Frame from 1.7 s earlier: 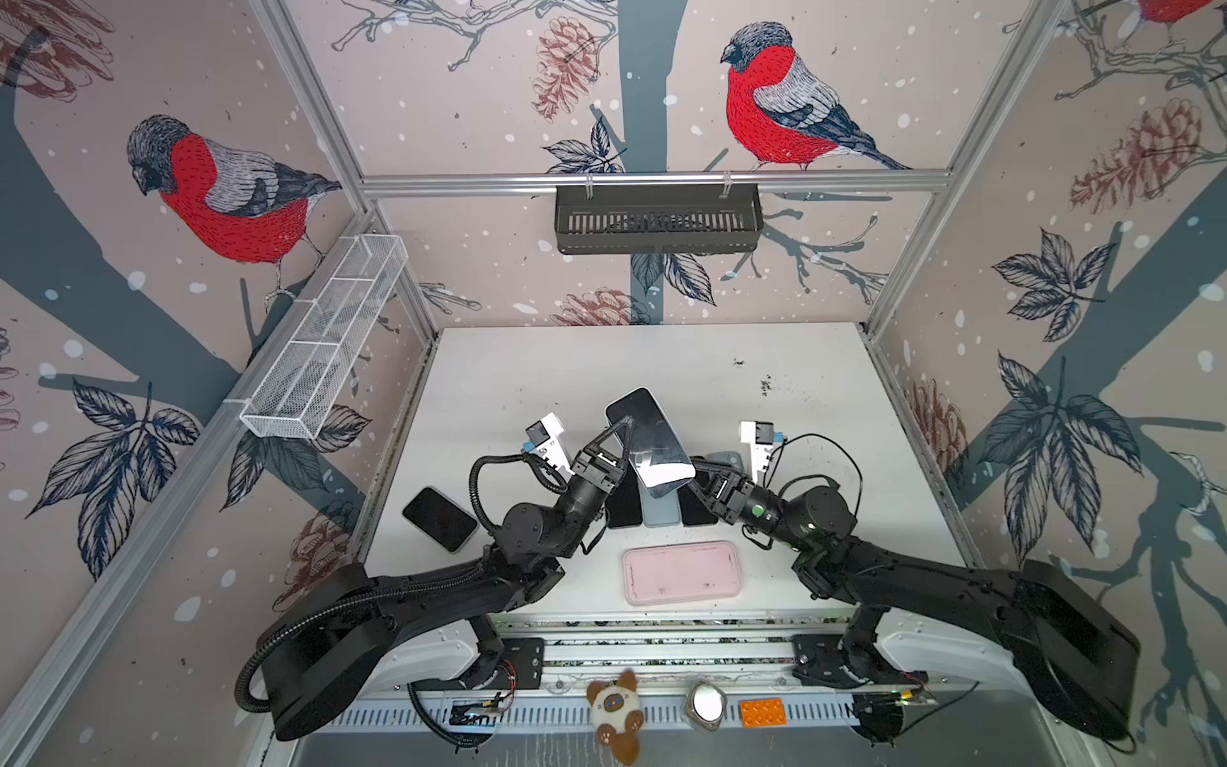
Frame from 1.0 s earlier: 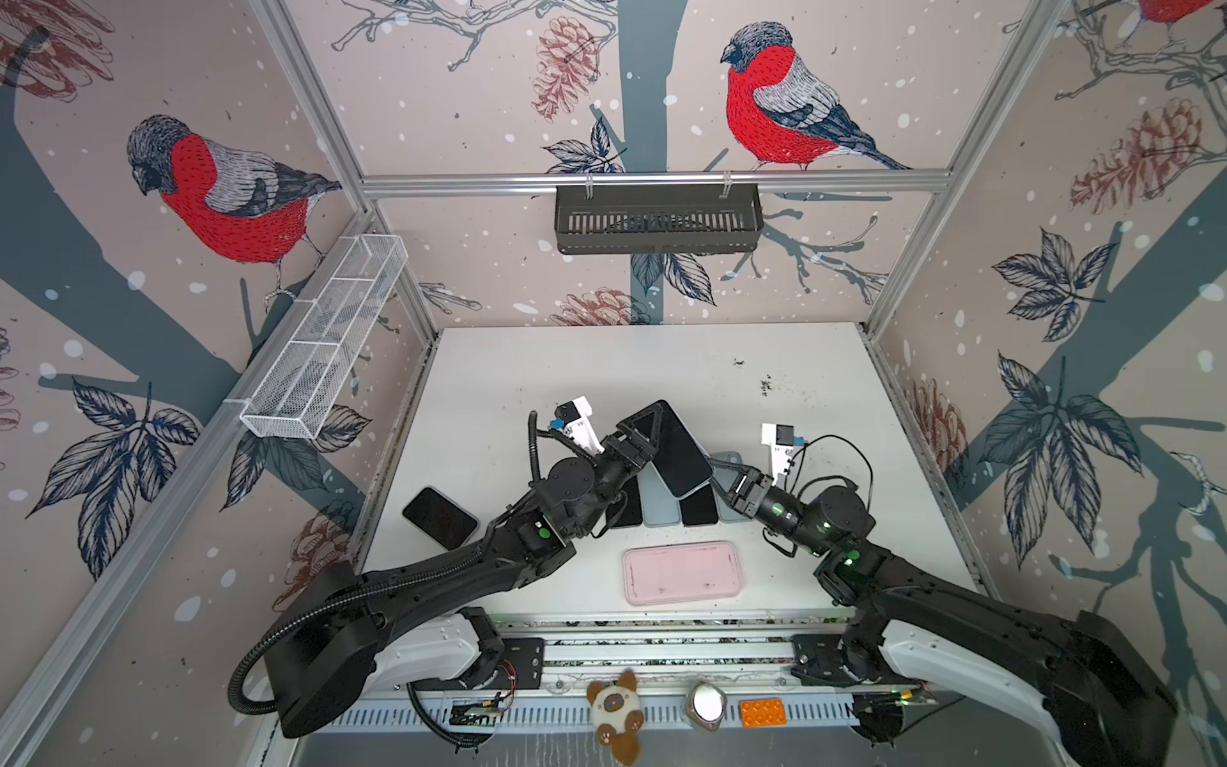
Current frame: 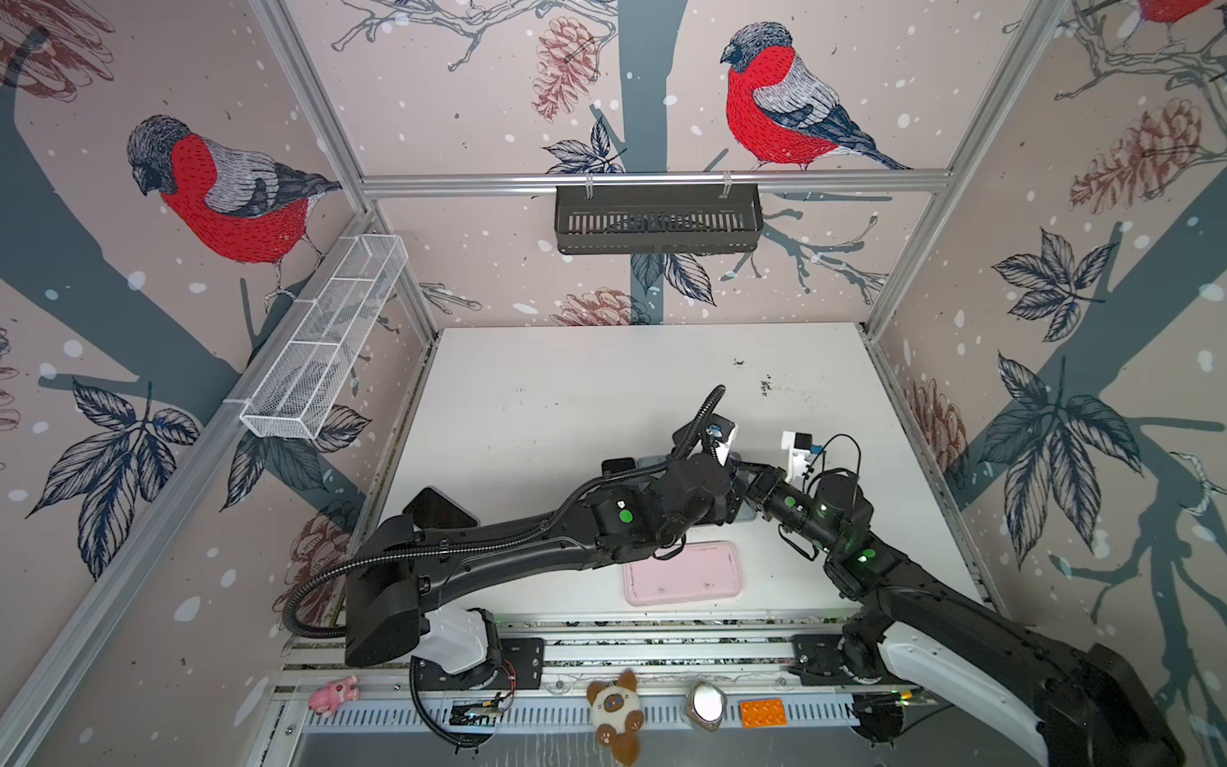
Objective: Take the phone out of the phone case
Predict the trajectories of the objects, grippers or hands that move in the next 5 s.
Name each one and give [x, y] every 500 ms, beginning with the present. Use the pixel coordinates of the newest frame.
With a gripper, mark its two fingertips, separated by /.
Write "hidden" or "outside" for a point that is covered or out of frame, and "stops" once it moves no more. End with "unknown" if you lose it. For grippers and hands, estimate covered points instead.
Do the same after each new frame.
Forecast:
black smartphone: [711, 454] [714, 459] [711, 458] [681, 440] [652, 422] [620, 424] stops
light blue phone case: [713, 454] [716, 459] [719, 461] [717, 455] [715, 449] [681, 429] [658, 416] [647, 414] stops
robot's left gripper: [707, 453]/[746, 475] [703, 463]/[734, 482] [700, 462]/[711, 468] [693, 456]/[697, 459] [647, 431]/[651, 434] [617, 422]/[620, 425] [620, 430]/[621, 433] [615, 431]/[621, 446] [606, 410]/[628, 446] [576, 378]/[622, 396] [534, 425]/[588, 424]
robot's right gripper: [726, 462]/[726, 463] [726, 464]/[727, 464] [727, 466]/[727, 467] [729, 466]/[729, 467] [739, 463]/[739, 464] [695, 430]/[695, 431] [674, 416]/[675, 417] [665, 416]/[669, 425] [663, 411]/[673, 432] [663, 396]/[680, 407] [665, 410]/[675, 412]

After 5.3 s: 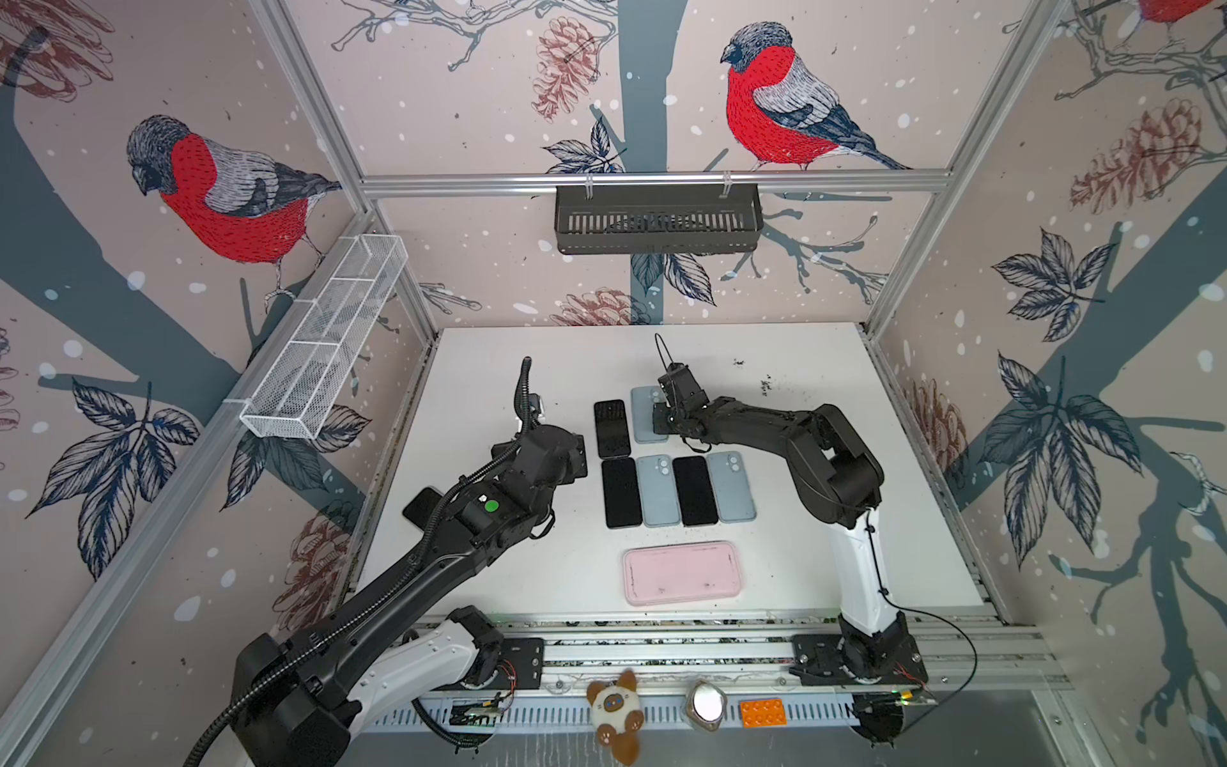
black smartphone in pale case: [439, 518] [439, 518] hidden [439, 518] [442, 521] [441, 520] [446, 517] [451, 514] [457, 511] [478, 507] [503, 495]
robot's left gripper: [519, 443]/[573, 437] [507, 456]/[561, 445] [449, 497]/[490, 460] [428, 557]/[453, 508] [425, 549]/[451, 503] [424, 544]/[448, 506] [430, 534]/[452, 502] [437, 528]/[461, 498] [443, 522]/[469, 494] [459, 514]/[484, 487] [485, 496]/[504, 475]
robot's right gripper: [661, 414]/[665, 415] [657, 422]/[666, 421] [631, 405]/[673, 396] [625, 440]/[665, 421] [619, 458]/[658, 433] [617, 463]/[655, 437] [622, 459]/[660, 434] [622, 466]/[659, 441] [627, 462]/[663, 437] [614, 473]/[648, 451] [578, 489]/[604, 471]

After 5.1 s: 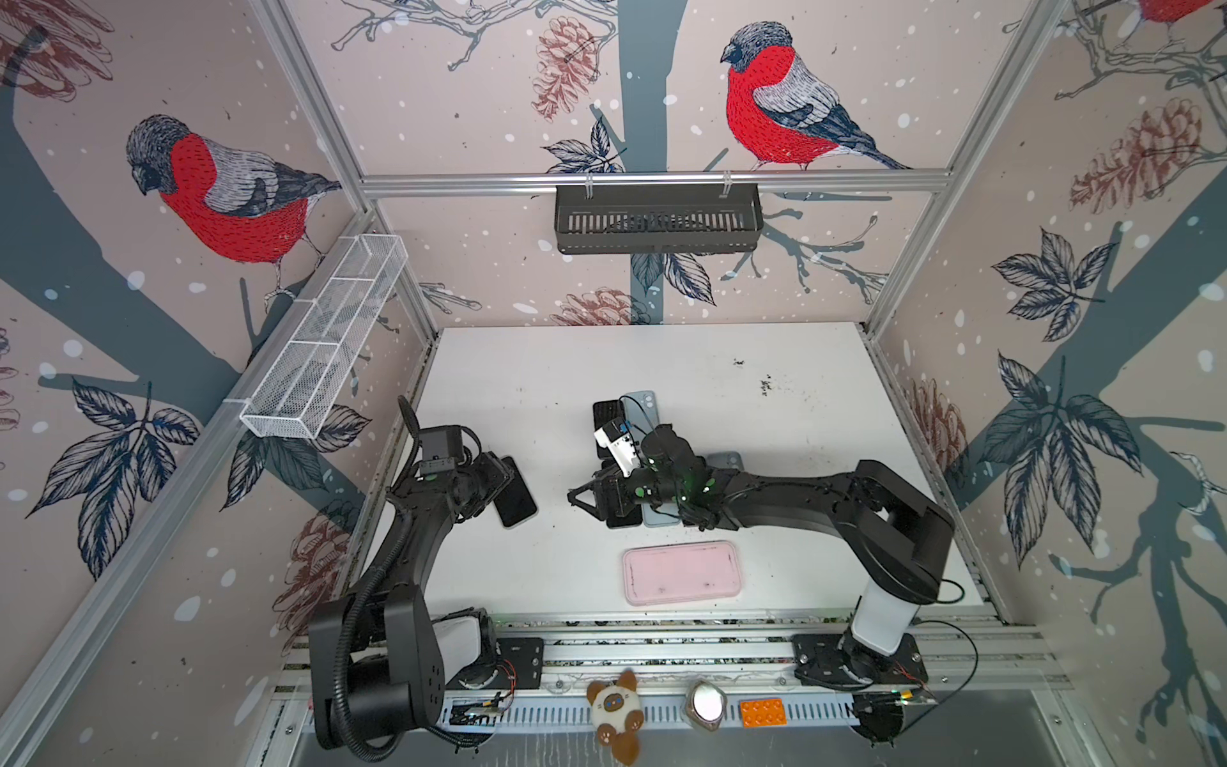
black smartphone in pale case: [508, 493] [508, 494] [508, 494] [508, 495] [507, 495] [518, 497] [533, 493] [553, 491] [595, 477] [688, 453] [707, 464]
robot's left gripper: [492, 491]/[511, 470] [477, 498]/[516, 467] [485, 497]/[526, 472] [483, 496]/[523, 473] [484, 492]/[519, 472] [490, 489]/[520, 469] [516, 482]/[543, 460] [535, 477]/[563, 456] [551, 460]/[583, 440] [597, 401]/[632, 423] [665, 447]/[674, 493]
robot's right gripper: [571, 493]/[595, 477] [572, 489]/[598, 474] [576, 491]/[602, 475] [580, 496]/[606, 479] [580, 496]/[607, 479] [579, 499]/[605, 482] [568, 506]/[594, 491] [559, 503]/[578, 492] [584, 488]/[586, 487] [704, 455]/[706, 453] [713, 491]/[713, 486]

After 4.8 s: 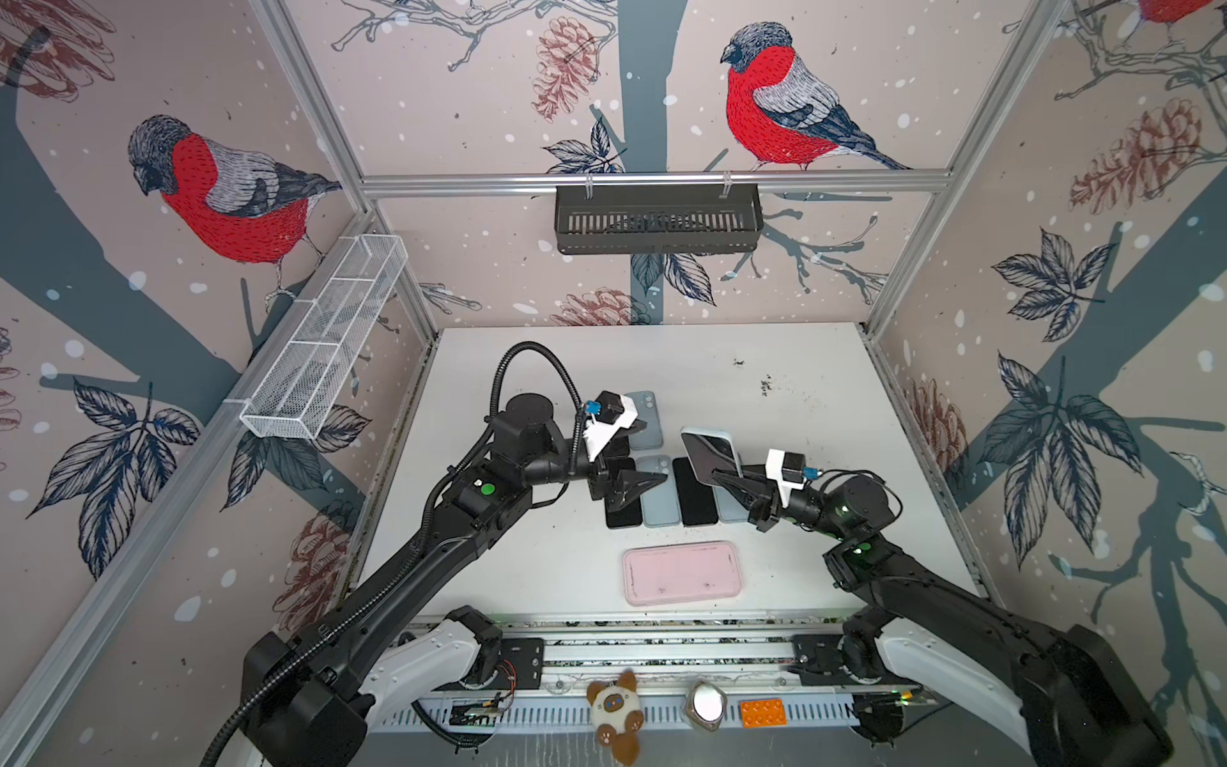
black smartphone in pale case: [711, 458] [702, 472] [696, 477] [674, 449] [654, 414] [661, 419] [669, 424] [671, 426] stops
robot's left gripper: [647, 427]/[665, 477] [680, 449]/[683, 493] [694, 472]/[694, 483] [673, 435]/[675, 439] [632, 414]/[632, 412] [644, 422]/[644, 420] [647, 425]/[647, 423] stops
robot's right gripper: [715, 475]/[716, 471] [709, 499]/[709, 494] [706, 503]/[706, 498] [727, 467]/[746, 427] [731, 457]/[730, 447] [714, 462]/[710, 452] [713, 455]/[710, 450] [710, 461]/[710, 460] [693, 472]/[693, 472] [714, 494]/[722, 464] [709, 469]/[709, 459]

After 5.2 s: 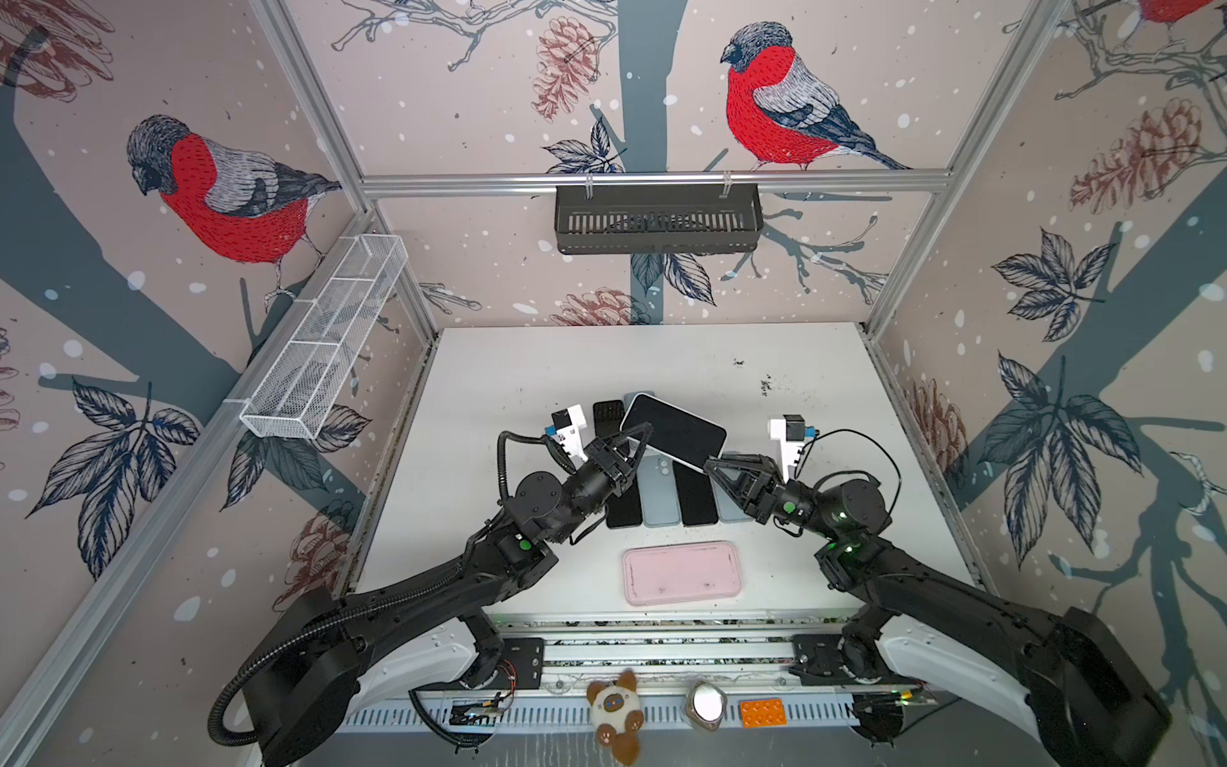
black smartphone in pale case: [673, 431] [673, 431] [682, 439] [690, 439] [696, 436] [690, 460] [692, 472] [692, 474] stops
robot's left gripper: [651, 429]/[652, 427] [652, 423]/[653, 420] [662, 428]/[662, 425] [657, 428]/[657, 426] [695, 400]/[698, 403] [690, 442]/[693, 448] [691, 453]/[693, 460] [693, 456]/[694, 463] stops
robot's right gripper: [708, 466]/[707, 462] [692, 482]/[693, 477] [703, 472]/[708, 463] [743, 459]/[749, 446] [741, 482]/[748, 458] [704, 492]/[713, 464] [701, 507]/[703, 484] [701, 504]/[701, 498] [701, 513]/[701, 497] [699, 512]/[699, 499] [697, 513]/[697, 507]

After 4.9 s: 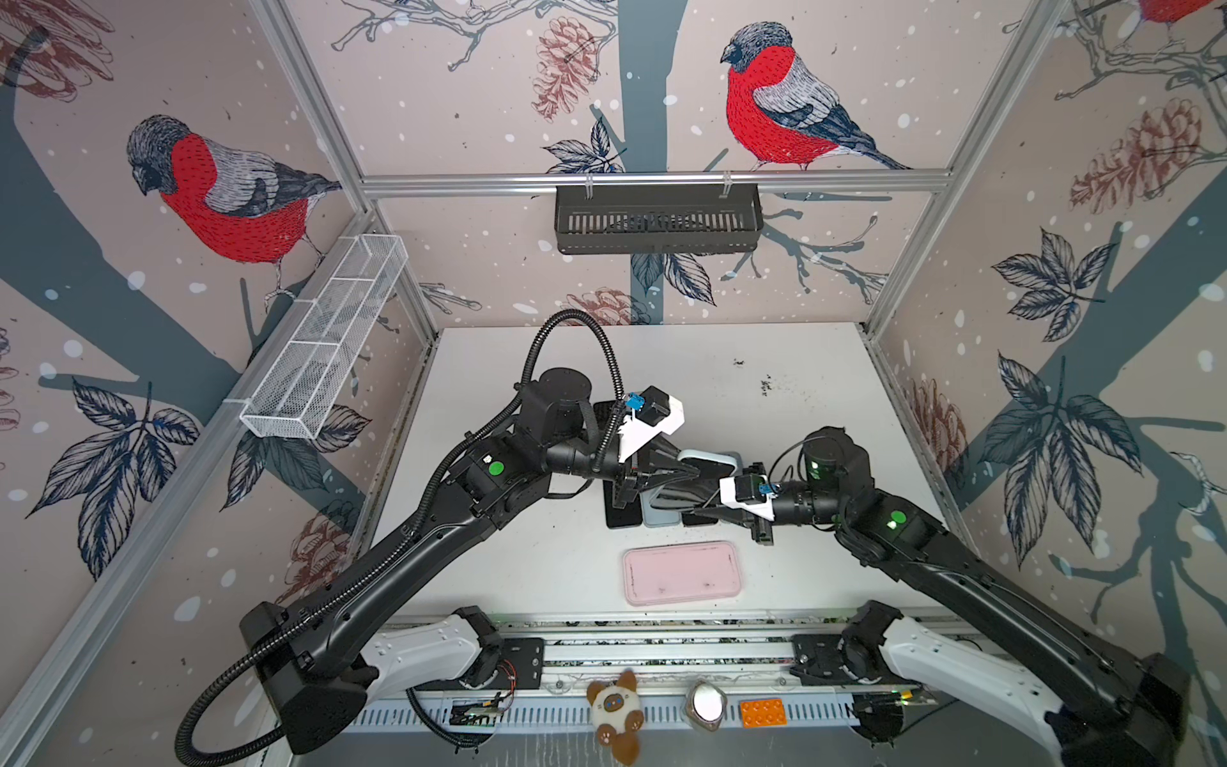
black smartphone in pale case: [694, 481] [696, 484] [692, 471] [671, 459] [650, 447] [644, 444] [642, 443] [643, 444] [645, 445] [656, 448] [670, 453]
robot's left gripper: [697, 463]/[698, 470] [713, 461]/[713, 468] [718, 449]/[718, 455] [693, 437]/[694, 442] [640, 403]/[641, 402] [620, 401]/[620, 399] [621, 406]/[621, 404] [625, 409]/[624, 407] [626, 409]/[625, 408] [636, 410]/[635, 409] [657, 418]/[657, 416]
robot's right gripper: [698, 512]/[697, 506] [695, 519]/[694, 513] [690, 503]/[691, 499] [704, 481]/[709, 464] [735, 465]/[744, 447] [711, 497]/[708, 483] [690, 500]/[686, 486] [683, 496]/[680, 483] [683, 492]/[681, 481] [689, 482]/[687, 473] [696, 473]/[695, 472]

